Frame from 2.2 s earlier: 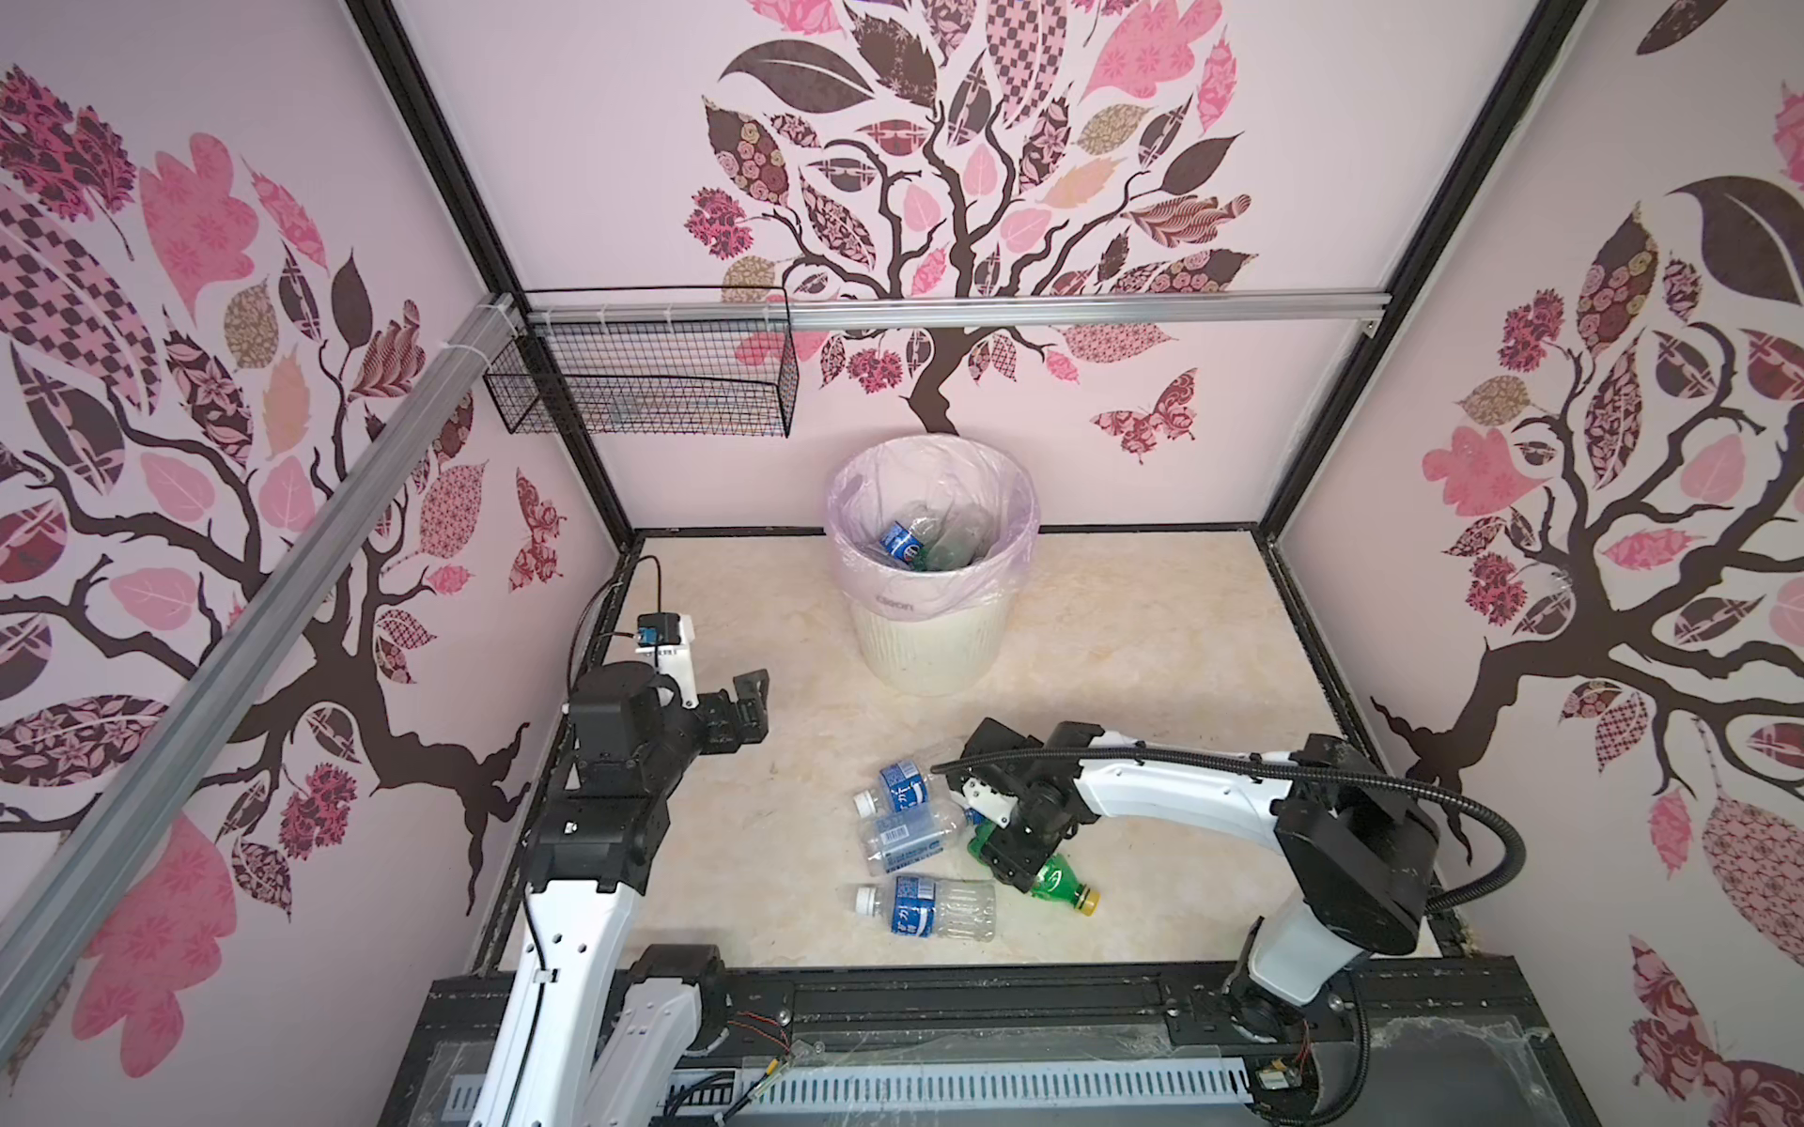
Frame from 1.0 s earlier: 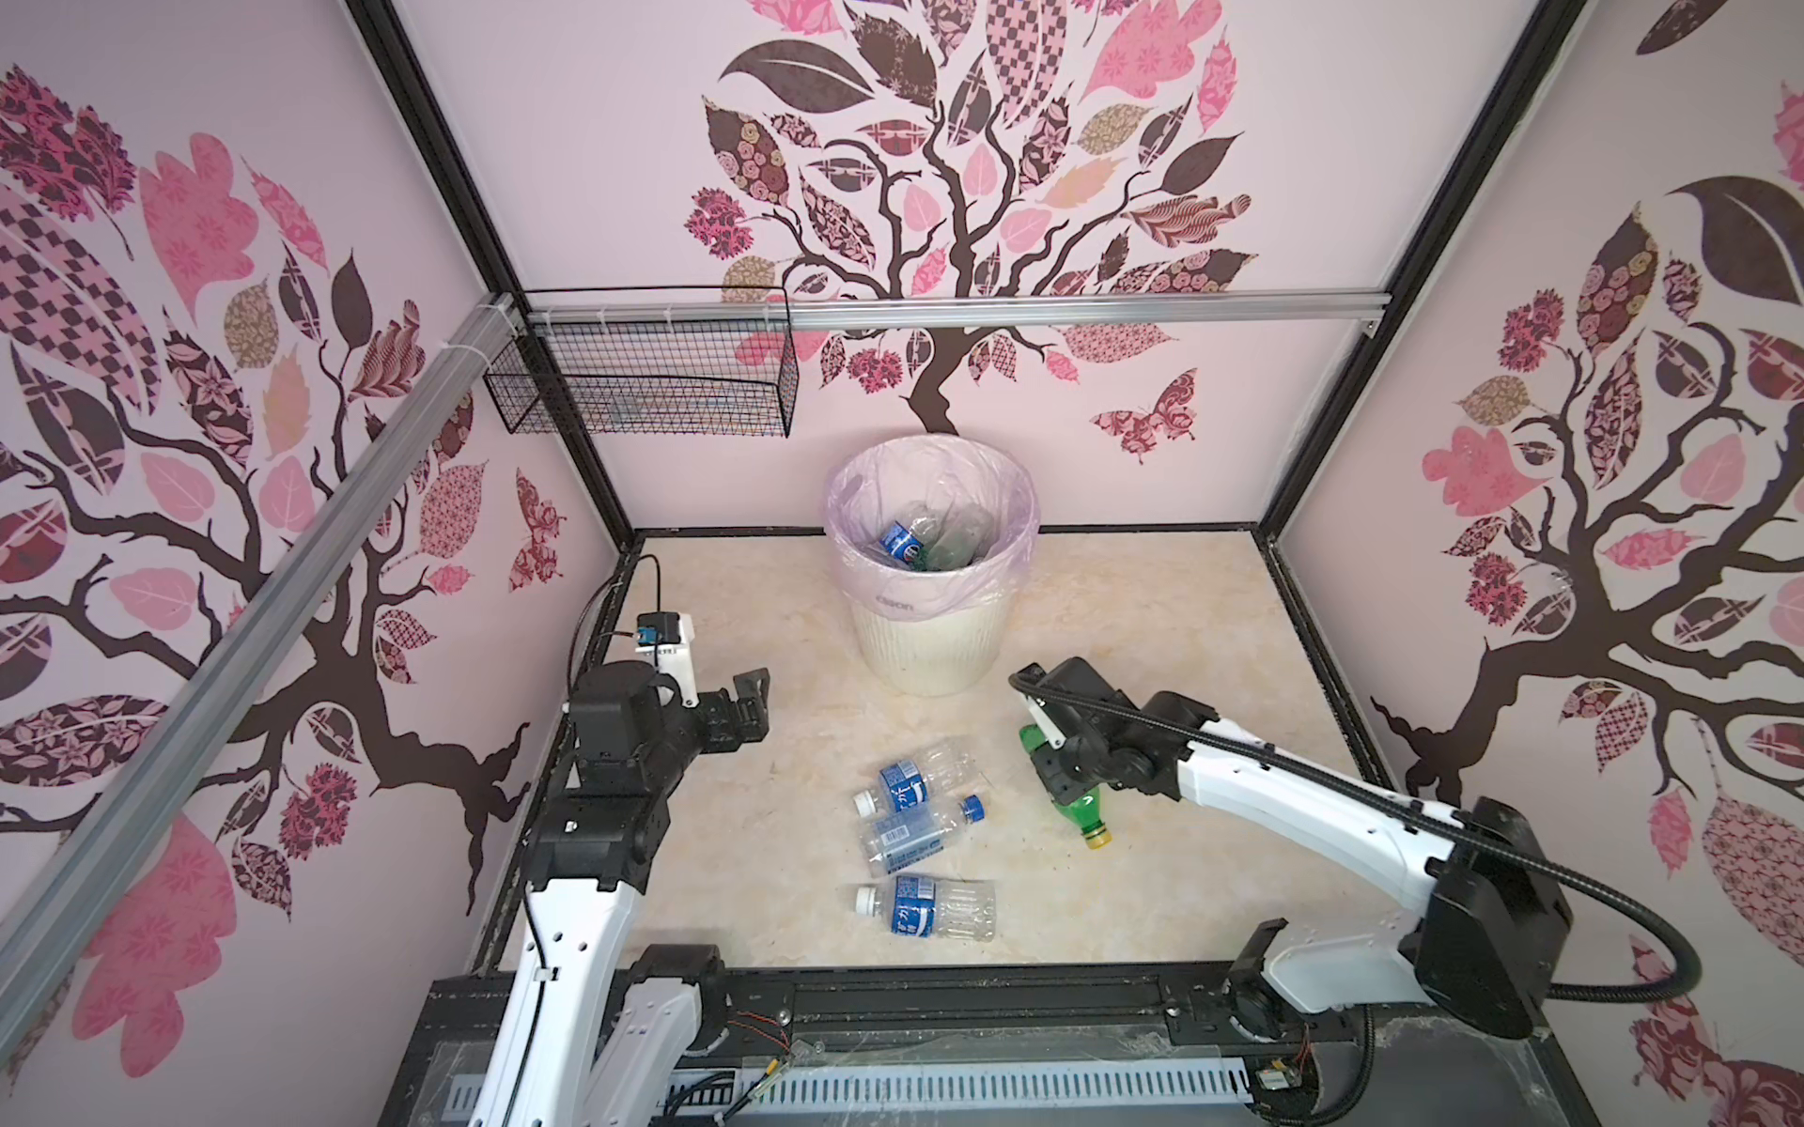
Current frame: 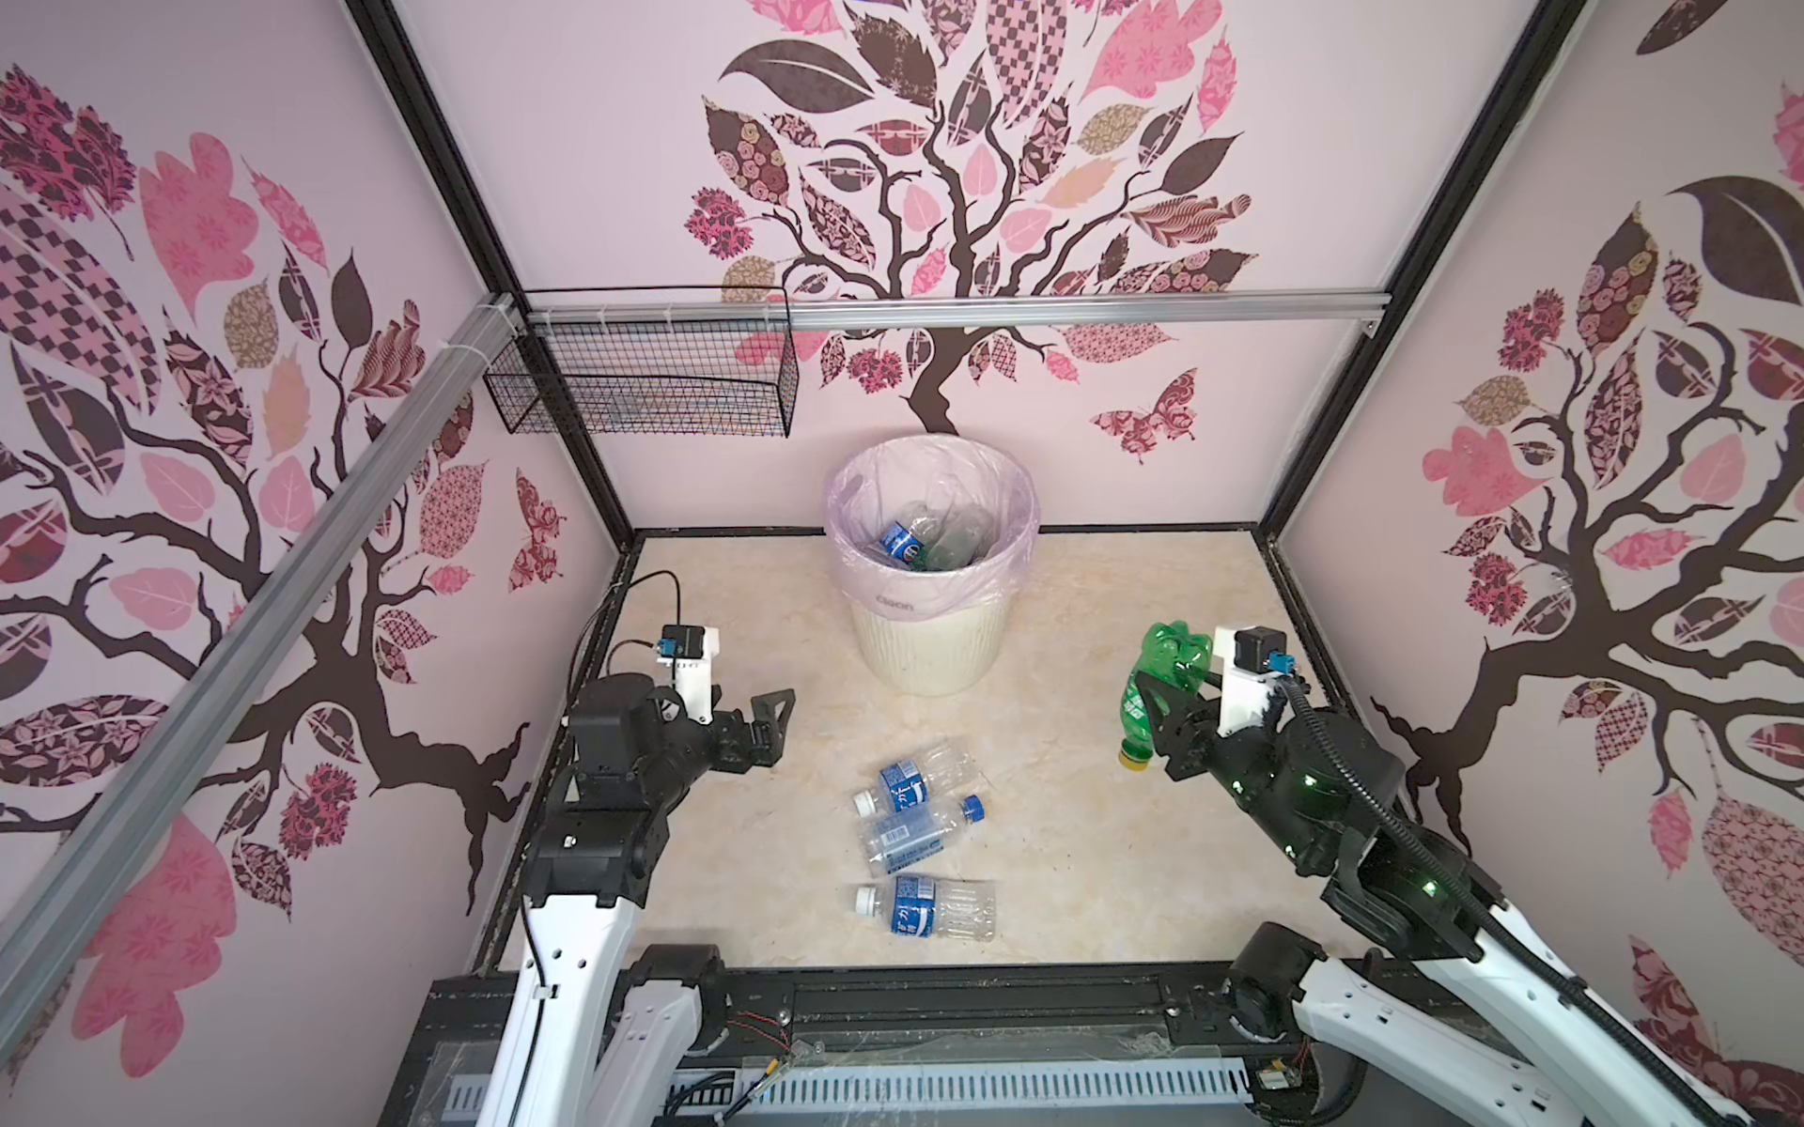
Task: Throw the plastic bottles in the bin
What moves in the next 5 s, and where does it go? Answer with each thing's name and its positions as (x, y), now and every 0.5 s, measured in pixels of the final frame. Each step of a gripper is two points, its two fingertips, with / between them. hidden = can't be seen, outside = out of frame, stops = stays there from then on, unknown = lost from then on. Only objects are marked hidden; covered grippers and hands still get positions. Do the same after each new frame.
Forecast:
green plastic bottle: (1159, 687) (1056, 585) (912, 510) (881, 533) stops
white-capped bottle with blue label: (916, 778) (916, 778) (916, 778) (916, 778) (916, 778) (916, 778) (916, 778) (915, 776) (914, 775) (913, 769) (897, 744)
robot's left gripper: (720, 689)/(791, 696) (722, 696)/(791, 701) (718, 700)/(788, 705) (747, 706)/(812, 717) (799, 724)/(854, 748) (844, 732)/(894, 768) (879, 737)/(923, 779) (884, 738)/(926, 777) (894, 748)/(931, 783) (897, 755)/(927, 782) (889, 724)/(919, 749)
robot's right gripper: (1139, 674)/(1173, 666) (1038, 535)/(1076, 521) (932, 548)/(997, 516) (1046, 598)/(1119, 566) (1076, 717)/(1144, 693) (1081, 734)/(1147, 721) stops

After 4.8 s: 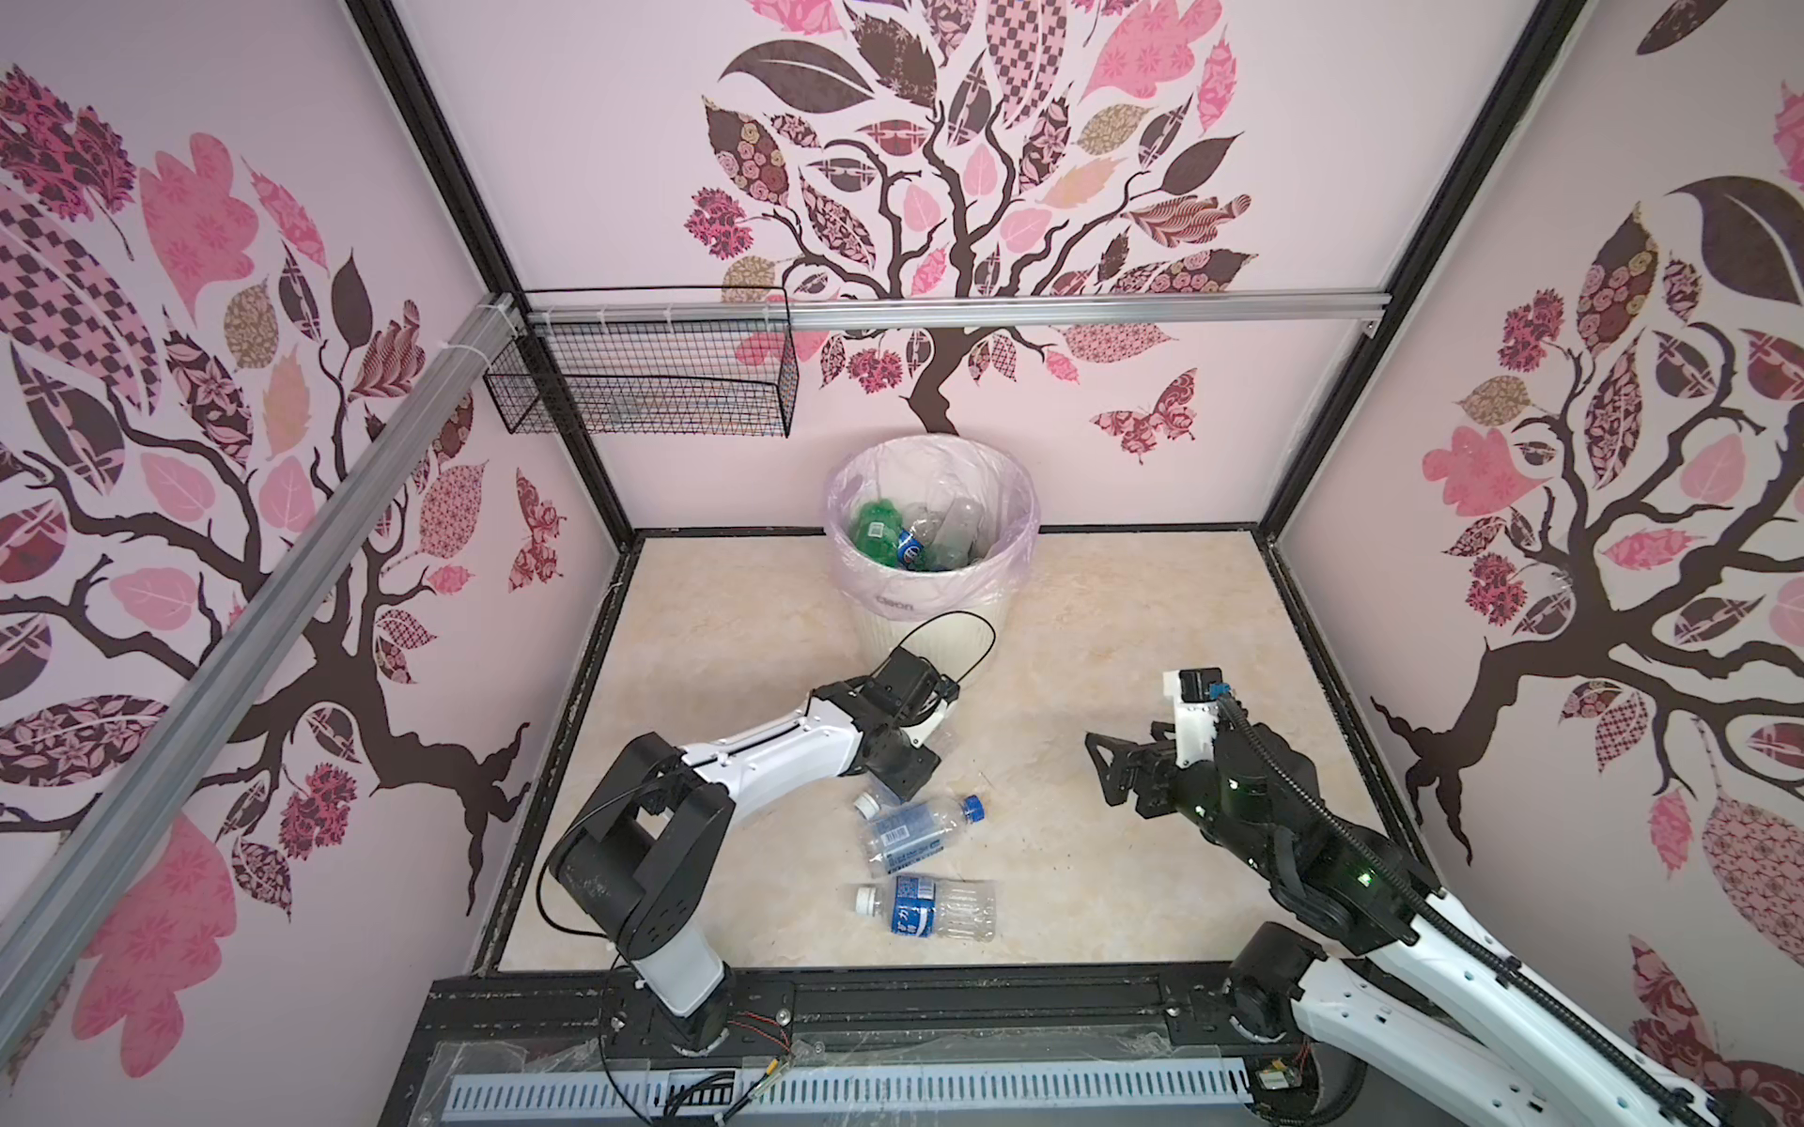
white-capped bottle with blue label: (908, 766) (885, 718) (812, 690) (807, 675) (913, 493) (958, 507) stops
robot's left gripper: (895, 750)/(924, 775) (872, 700)/(905, 725) (796, 688)/(839, 710) (779, 687)/(824, 708) (875, 462)/(941, 487) (827, 518)/(906, 547) (748, 650)/(829, 677) (734, 684)/(815, 706) (693, 686)/(775, 688) stops
robot's right gripper: (1086, 738)/(1150, 727) (1085, 740)/(1149, 728) (1075, 745)/(1138, 732) (1069, 748)/(1132, 735) (1079, 746)/(1141, 732) (1077, 755)/(1139, 740) (1045, 773)/(1101, 752) (992, 827)/(1034, 782) (957, 910)/(982, 847) (940, 950)/(957, 887) (923, 945)/(939, 888)

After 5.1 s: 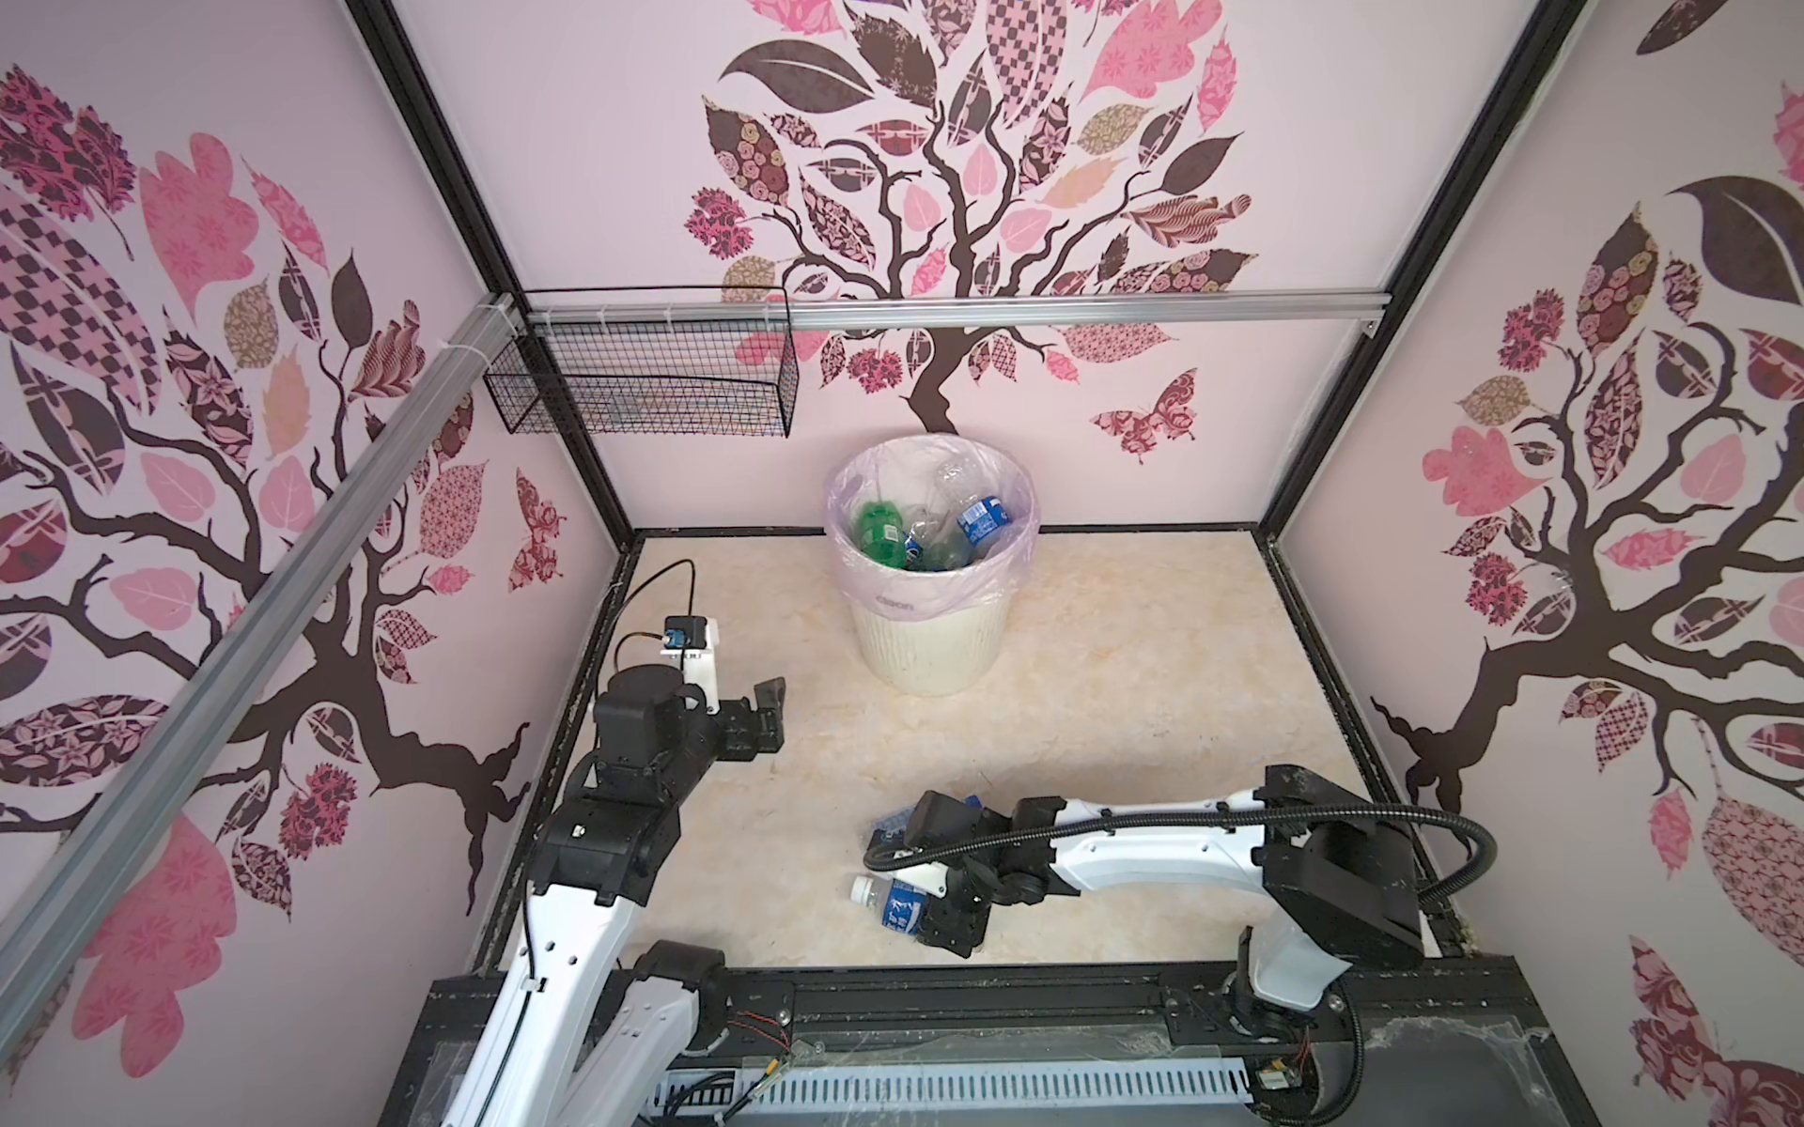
white-capped bottle with blue label: (919, 913) (922, 904) (978, 810) (1012, 708) (992, 592) (972, 475) (947, 481) (934, 516) stops
robot's left gripper: (702, 682)/(781, 683) (703, 681)/(781, 682) (702, 680)/(780, 681) (705, 679)/(782, 680) (708, 680)/(784, 681) (709, 682)/(785, 683) (713, 682)/(788, 684) (741, 686)/(809, 692) (810, 721)/(869, 755) (868, 775)/(913, 833) (875, 790)/(919, 846)
robot's right gripper: (922, 943)/(938, 887) (925, 933)/(940, 886) (949, 837)/(972, 799) (1046, 747)/(1081, 721) (1086, 724)/(1125, 705) (1035, 560)/(1072, 547) (916, 547)/(974, 521) (1018, 610)/(1084, 578) (1073, 713)/(1142, 694) (1087, 726)/(1157, 718) (1084, 727)/(1152, 720)

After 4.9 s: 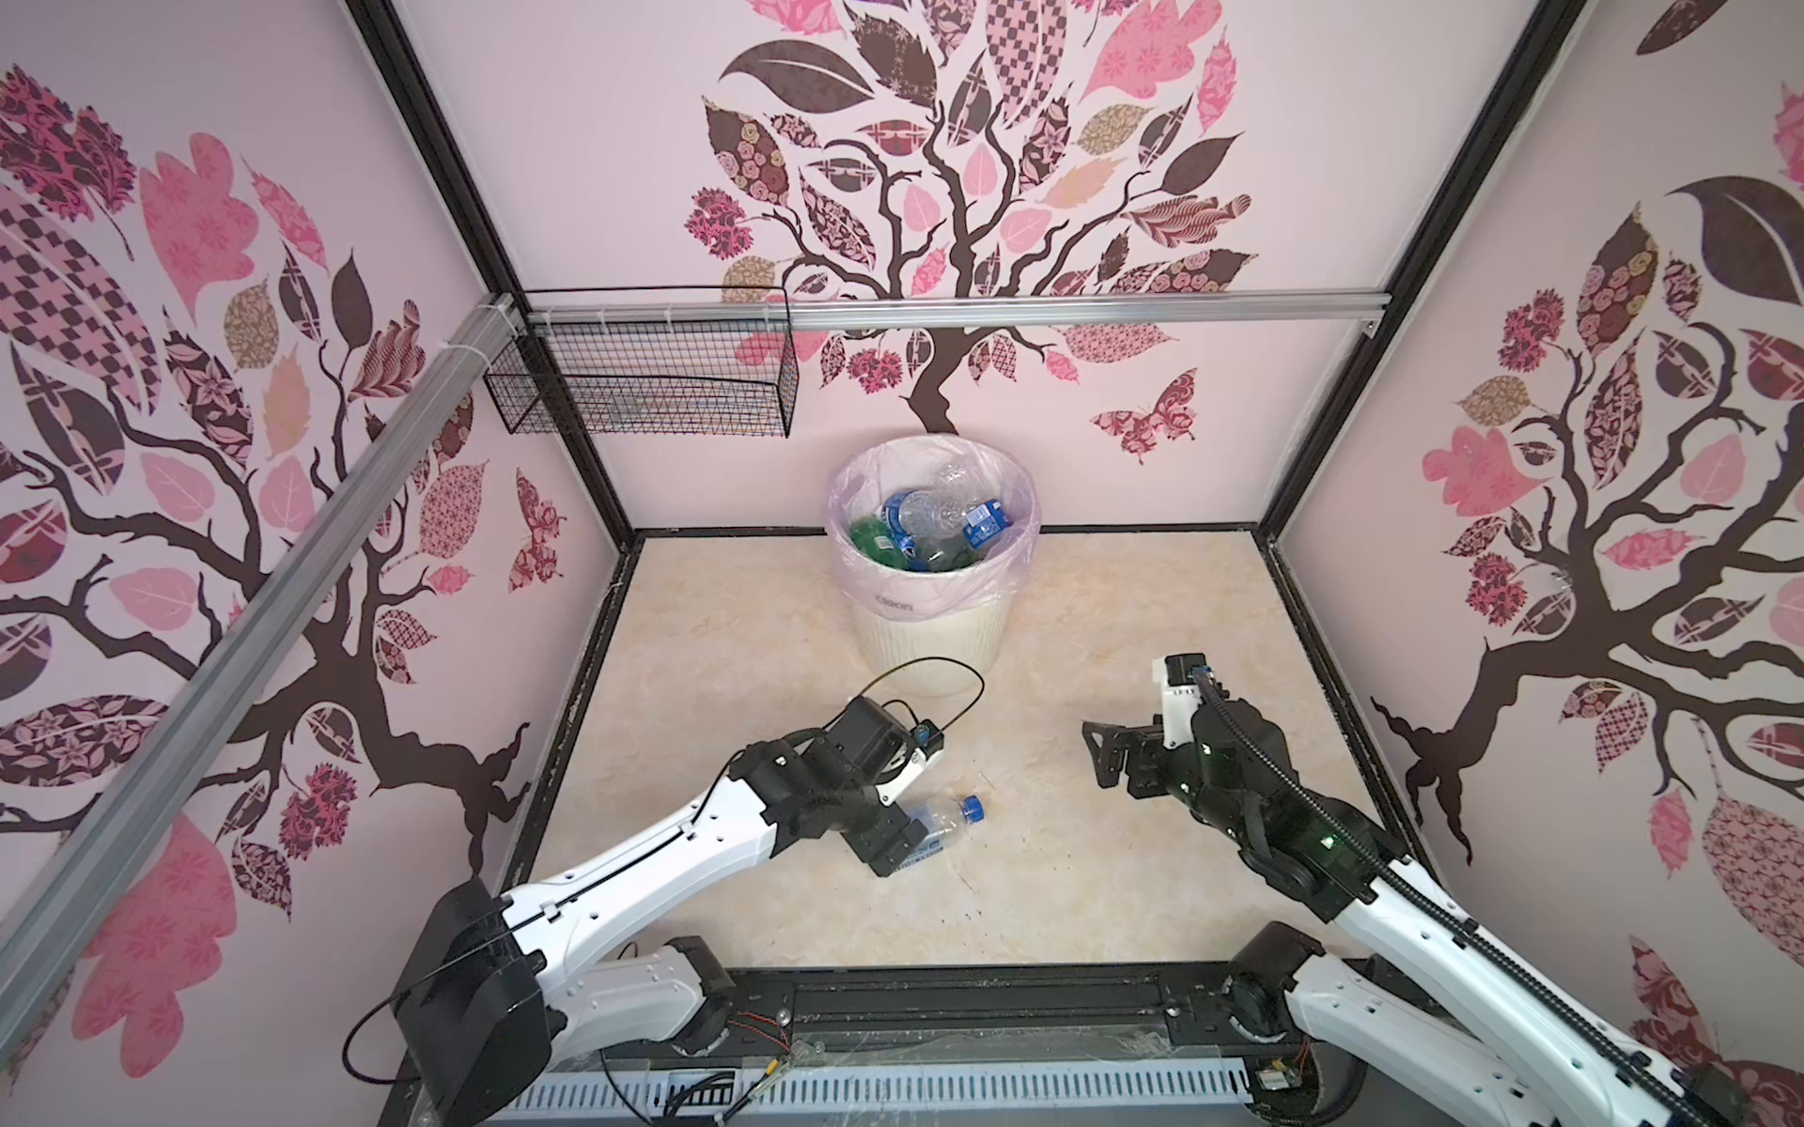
clear bottle with blue cap: (919, 834) (919, 834) (919, 837) (924, 816) (922, 783) (851, 710) (825, 660) (913, 578) (966, 526) (950, 510) (950, 508)
robot's left gripper: (871, 786)/(916, 842) (892, 800)/(933, 852) (898, 806)/(933, 849) (908, 812)/(932, 841) (910, 770)/(935, 797) (837, 698)/(873, 721) (803, 656)/(845, 675) (869, 451)/(917, 467) (856, 493)/(927, 522) (729, 605)/(812, 619) (707, 676)/(781, 675)
robot's right gripper: (1085, 727)/(1153, 720) (1084, 727)/(1152, 719) (1084, 726)/(1152, 719) (1085, 726)/(1152, 718) (1086, 724)/(1153, 716) (1068, 733)/(1131, 720) (1056, 733)/(1118, 714) (1054, 728)/(1116, 706) (1058, 726)/(1121, 704) (1069, 700)/(1138, 682) (1137, 654)/(1207, 665)

